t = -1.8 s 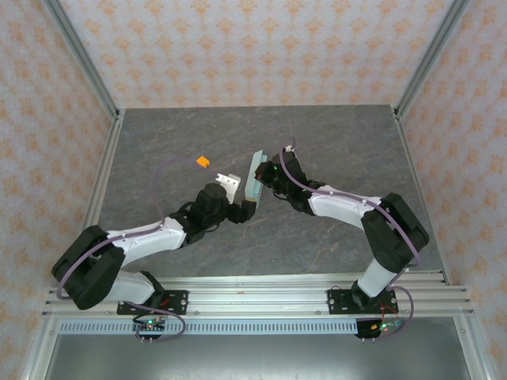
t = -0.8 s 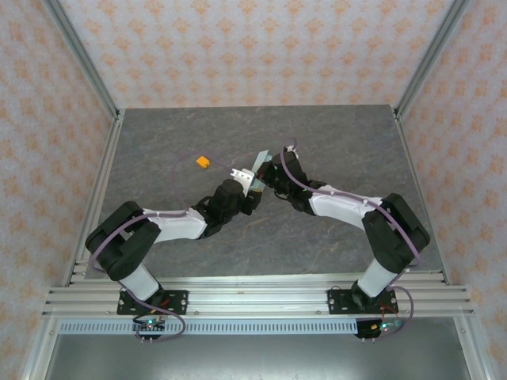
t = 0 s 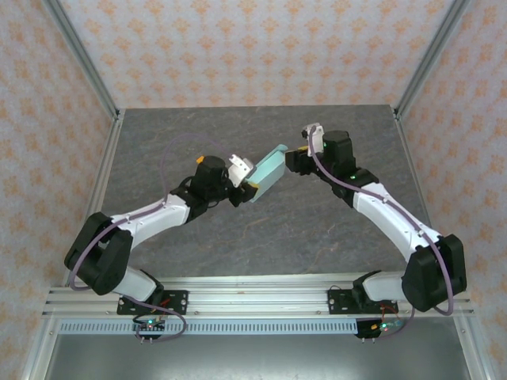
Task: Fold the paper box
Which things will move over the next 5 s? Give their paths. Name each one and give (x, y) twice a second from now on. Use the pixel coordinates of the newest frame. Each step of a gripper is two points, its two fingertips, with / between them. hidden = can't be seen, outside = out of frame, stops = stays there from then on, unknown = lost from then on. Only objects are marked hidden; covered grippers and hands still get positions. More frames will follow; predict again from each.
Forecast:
light teal paper box: (266, 173) (265, 184) (265, 192) (265, 191) (265, 189) (265, 188) (265, 189) (265, 189) (265, 189) (265, 190) (261, 191)
robot's left gripper: (250, 178)/(257, 186) (250, 182)/(253, 192) (250, 188)/(251, 197) (250, 188)/(252, 197) (250, 185)/(252, 194) (250, 184)/(253, 193) (250, 186)/(253, 194) (250, 185)/(253, 193) (250, 185)/(252, 194) stops
robot's right gripper: (288, 154)/(299, 150) (294, 166)/(303, 158) (292, 177)/(297, 170) (293, 178)/(293, 178) (292, 174)/(292, 174) (291, 174)/(291, 174) (291, 177)/(291, 177) (291, 176)/(291, 176) (291, 178)/(291, 178) (291, 178)/(291, 178) (285, 181)/(285, 181)

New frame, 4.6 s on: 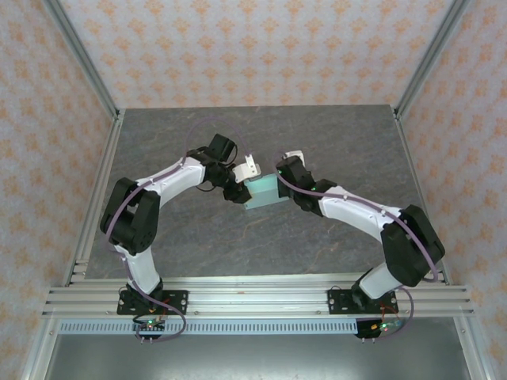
robot's left gripper: (247, 187)/(250, 197) (243, 181)/(250, 196) (238, 175)/(248, 192) (231, 177)/(236, 182) (234, 178)/(235, 178) (237, 175)/(237, 175) (237, 174)/(237, 174) (239, 173)/(239, 173) (240, 173)/(240, 173) (239, 178)/(239, 178) (238, 178)/(238, 178)

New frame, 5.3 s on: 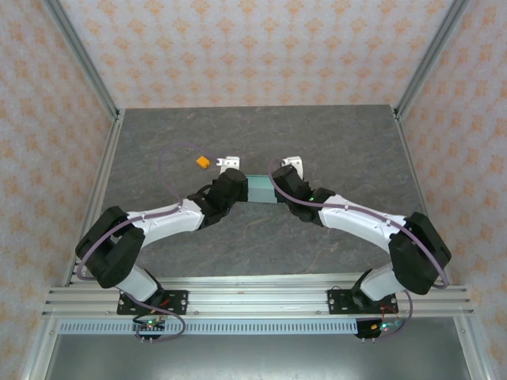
robot's left gripper: (238, 179)/(238, 179) (239, 179)/(239, 179) (239, 179)/(239, 179) (240, 180)/(240, 180) (240, 181)/(241, 181) (234, 185)/(242, 186) (236, 189)/(248, 191) (230, 186)/(252, 190) (220, 184)/(239, 181) (227, 187)/(239, 185) (232, 191)/(240, 189)
robot's right gripper: (283, 182)/(292, 182) (278, 187)/(292, 185) (286, 165)/(301, 166) (283, 174)/(294, 177) (282, 175)/(292, 179) (282, 176)/(289, 179) (280, 176)/(287, 179) (281, 177)/(288, 179) (281, 177)/(288, 180) (281, 178)/(288, 181) (282, 182)/(289, 185)

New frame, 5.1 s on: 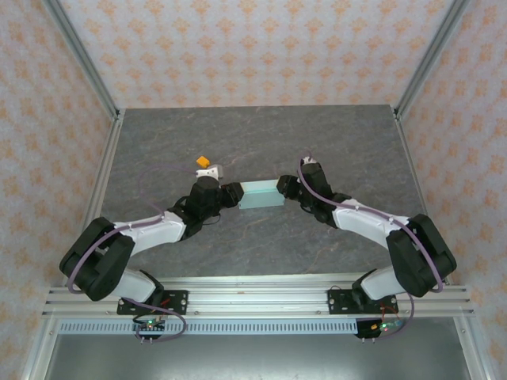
robot's left gripper: (233, 191)/(240, 189) (233, 189)/(240, 187) (235, 189)/(241, 187) (236, 191)/(241, 189) (238, 187)/(242, 185) (238, 186)/(243, 185) (239, 186)/(243, 185) (239, 183)/(242, 181) (239, 180)/(244, 179) (239, 183)/(242, 182) (240, 178)/(244, 176)

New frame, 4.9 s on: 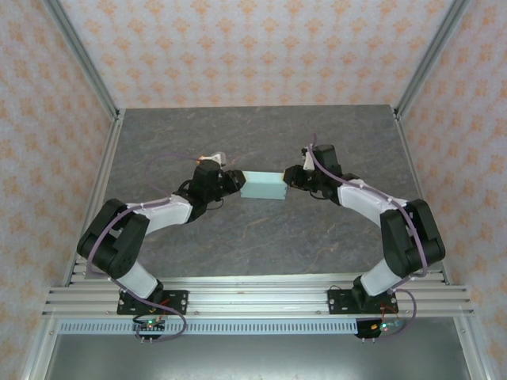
light teal paper box: (264, 185) (263, 184) (261, 193) (260, 196) (263, 192) (267, 177) (269, 162) stops
robot's left gripper: (239, 179)/(244, 177) (238, 180)/(244, 178) (238, 205)/(246, 203) (227, 205)/(243, 202) (237, 194)/(252, 191) (250, 171)/(265, 167) (242, 161)/(261, 157) (200, 153)/(225, 151) (190, 161)/(213, 157) (202, 157)/(220, 156) (201, 158)/(218, 158)
robot's right gripper: (284, 177)/(287, 178) (283, 177)/(287, 178) (281, 196)/(286, 196) (283, 197)/(294, 198) (275, 189)/(285, 192) (286, 160)/(294, 164) (288, 151)/(301, 155) (311, 135)/(333, 138) (306, 149)/(328, 151) (299, 155)/(320, 157) (298, 156)/(319, 157)

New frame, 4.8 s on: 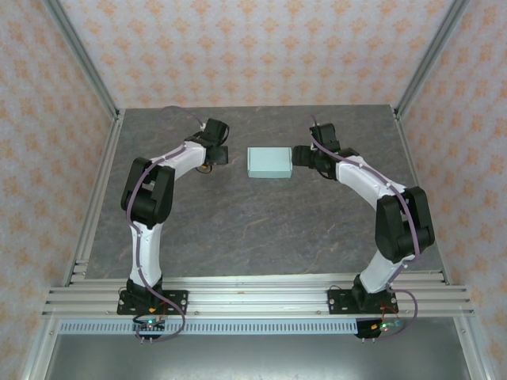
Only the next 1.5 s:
robot's left gripper: (203, 157)/(220, 156) (195, 158)/(212, 157) (172, 166)/(195, 163) (138, 179)/(167, 172)
robot's right gripper: (298, 156)/(319, 157) (299, 157)/(319, 159) (321, 166)/(345, 167) (346, 177)/(372, 183)

